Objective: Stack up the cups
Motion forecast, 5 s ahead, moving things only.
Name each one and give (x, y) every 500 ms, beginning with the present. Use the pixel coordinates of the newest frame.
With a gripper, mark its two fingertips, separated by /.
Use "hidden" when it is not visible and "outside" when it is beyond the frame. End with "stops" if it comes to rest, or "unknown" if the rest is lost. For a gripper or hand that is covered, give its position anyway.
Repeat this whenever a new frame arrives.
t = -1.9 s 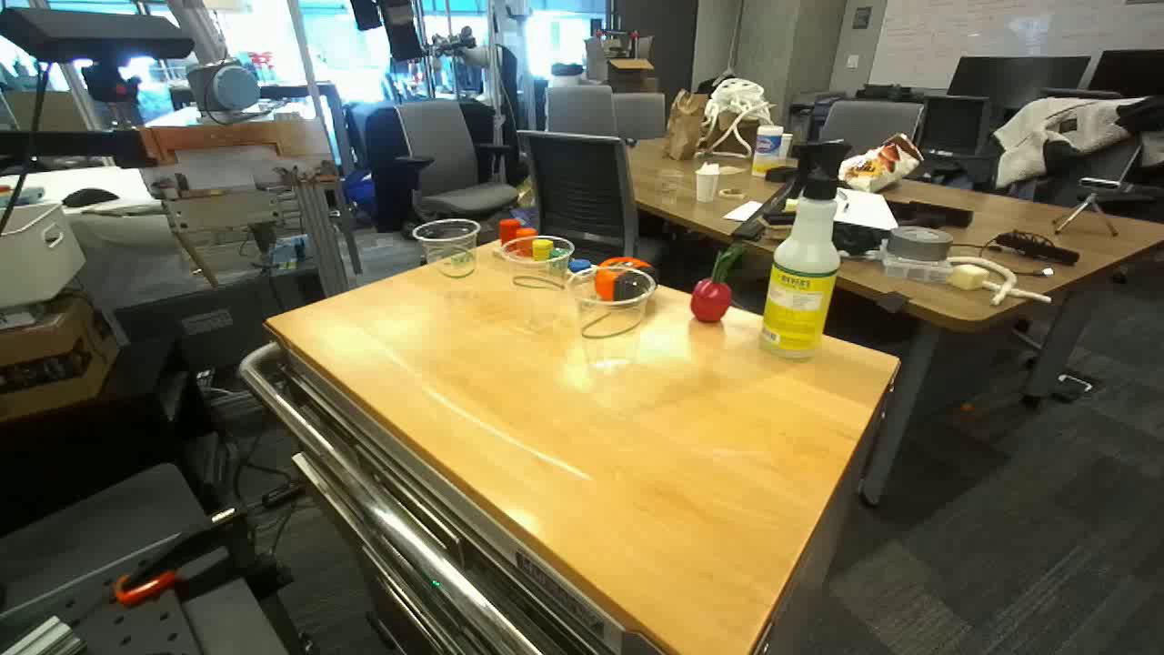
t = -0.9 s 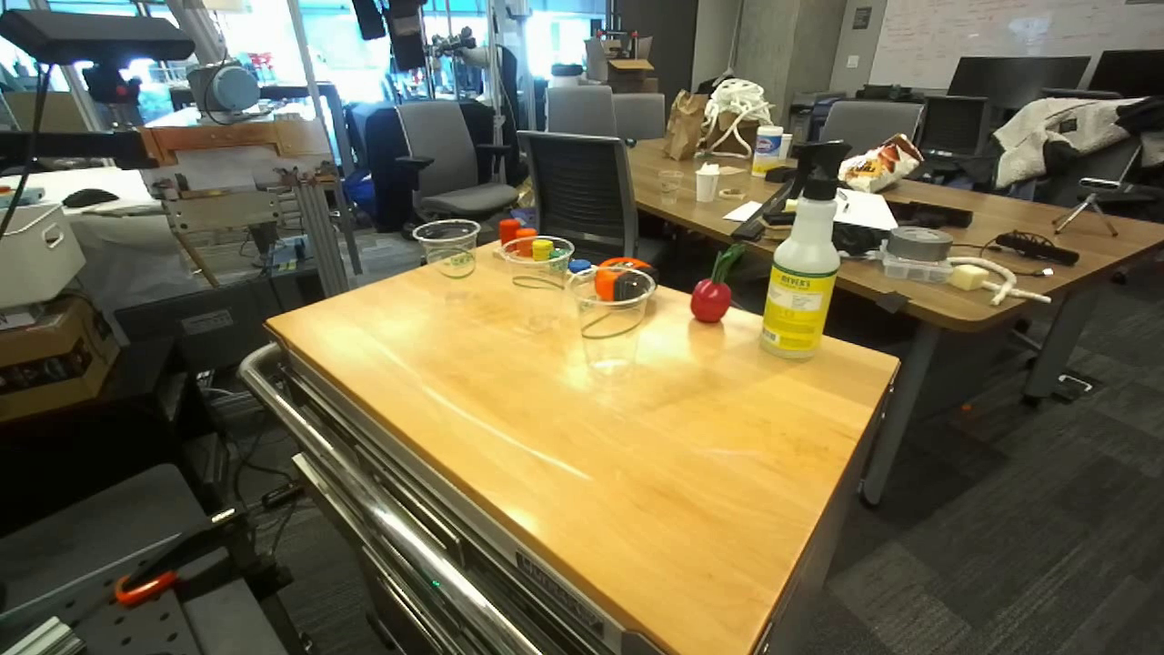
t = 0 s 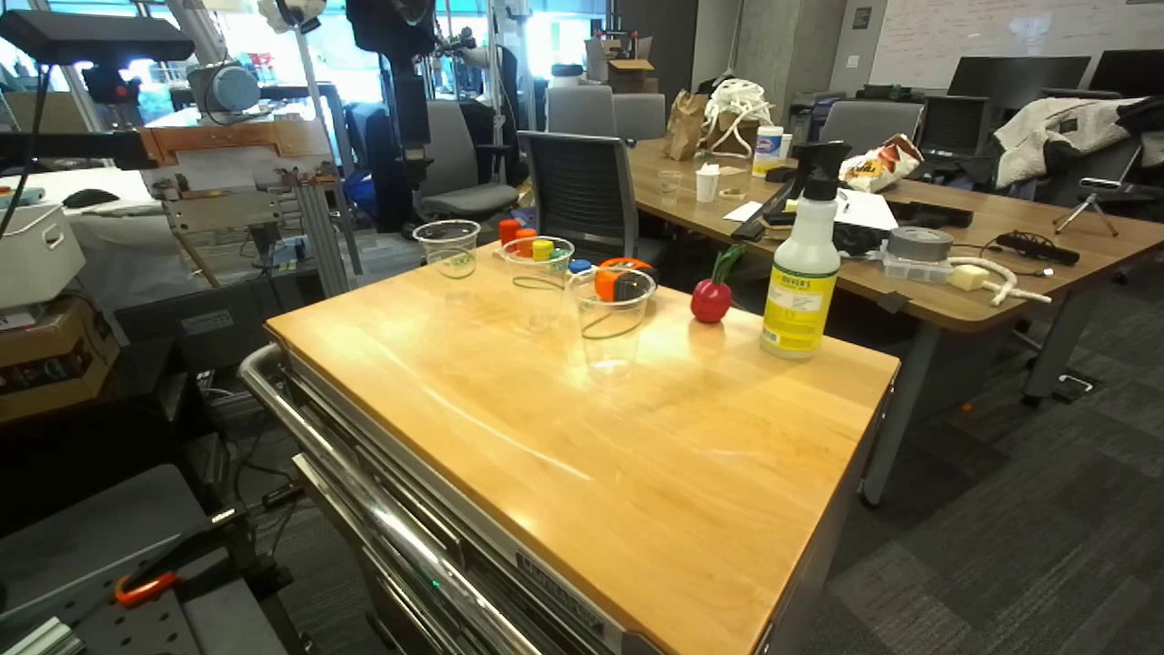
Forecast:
clear plastic cup with green logo: (451, 260) (451, 260) (451, 260) (451, 260) (452, 260) (460, 259) (480, 219) (504, 182) (519, 186) (533, 190) (529, 207)
gripper: (417, 181)/(404, 155) (409, 218)/(402, 192) (423, 241)/(415, 216) (453, 255)/(445, 232) (468, 260)/(464, 249) (466, 252)/(465, 249) (472, 223)/(472, 221) (533, 119)/(533, 116) (550, 119)/(550, 116) (536, 173)/(535, 170) (531, 191)/(530, 188)

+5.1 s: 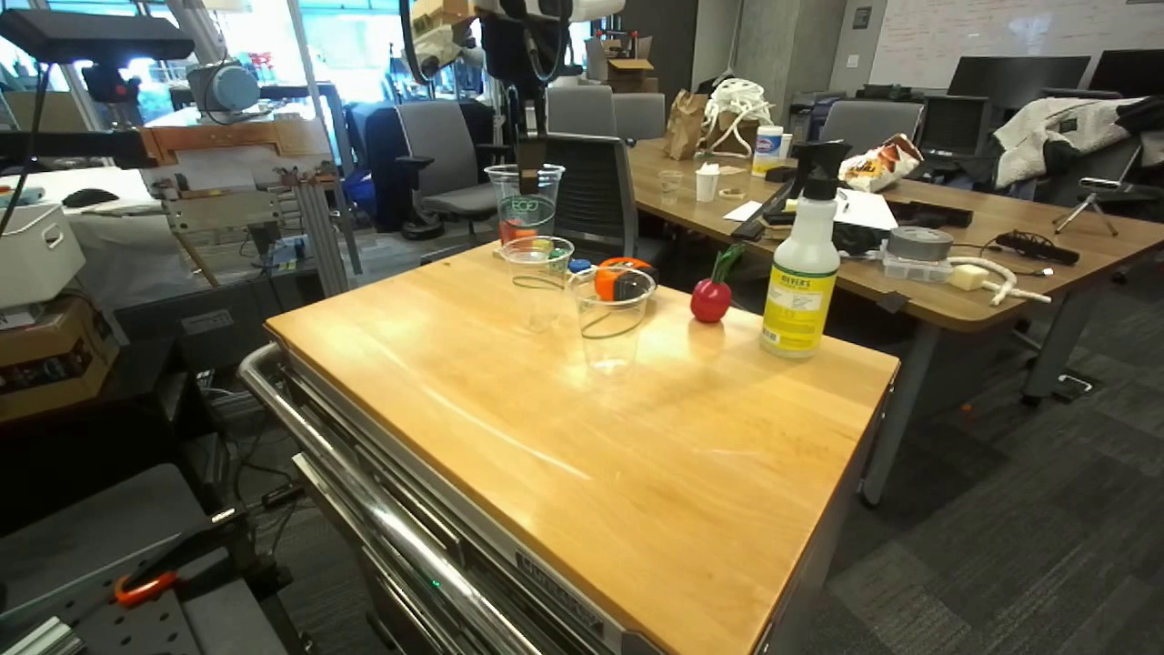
clear plastic cup with green logo: (527, 211) (521, 239) (515, 267) (511, 286) stops
clear plastic cup with green stripe: (538, 284) (528, 288) (518, 292) stops
clear plastic cup with green stripe: (611, 320) (611, 320) (611, 320) (611, 320) (611, 320) (611, 320) (611, 320) (613, 317) (616, 310) (620, 303) (612, 202)
gripper: (530, 195)/(529, 193) (515, 231)/(515, 229) (512, 254)/(511, 249) (530, 250)/(519, 226) (598, 254)/(585, 224) (637, 281)/(632, 249) (619, 305)/(618, 270) (612, 334)/(611, 302) (612, 331)/(611, 319) (617, 310)/(617, 309) (619, 212)/(619, 210)

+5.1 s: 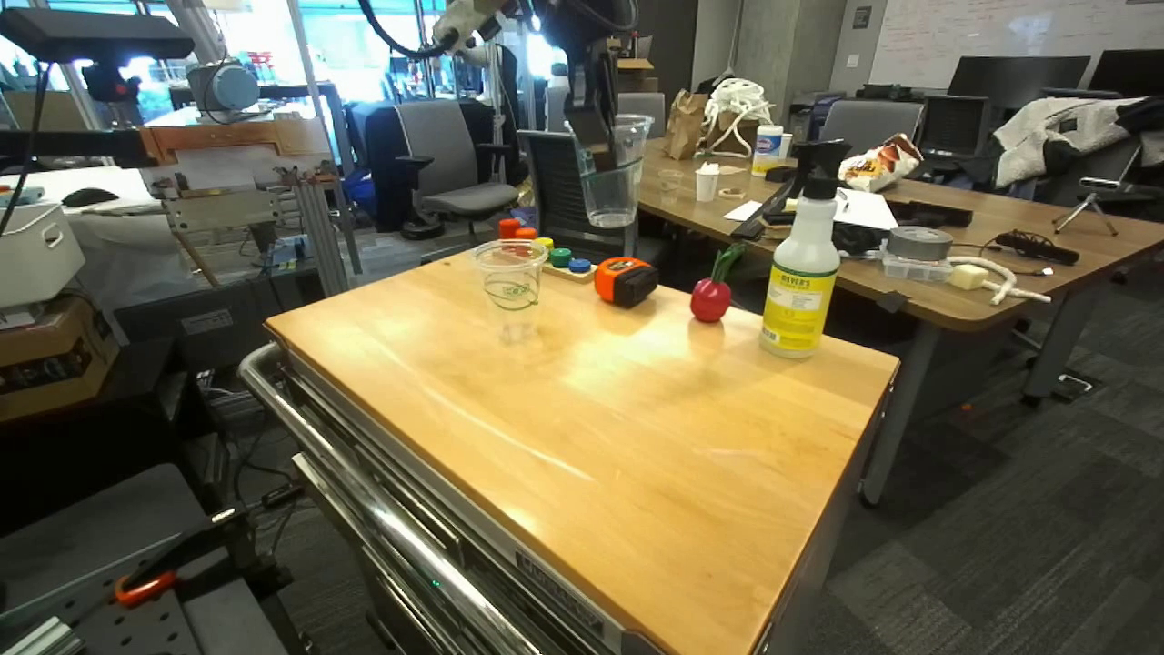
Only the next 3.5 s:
clear plastic cup with green stripe: (609, 169) (550, 138) (528, 163) (509, 191) (506, 217) (509, 241) (515, 282) (513, 282)
gripper: (609, 175)/(609, 173) (549, 133)/(549, 132) (506, 175)/(507, 174) (502, 198)/(502, 196) (502, 222)/(502, 221) (504, 237)/(504, 236) (502, 243)/(503, 219) (500, 199)/(491, 165)

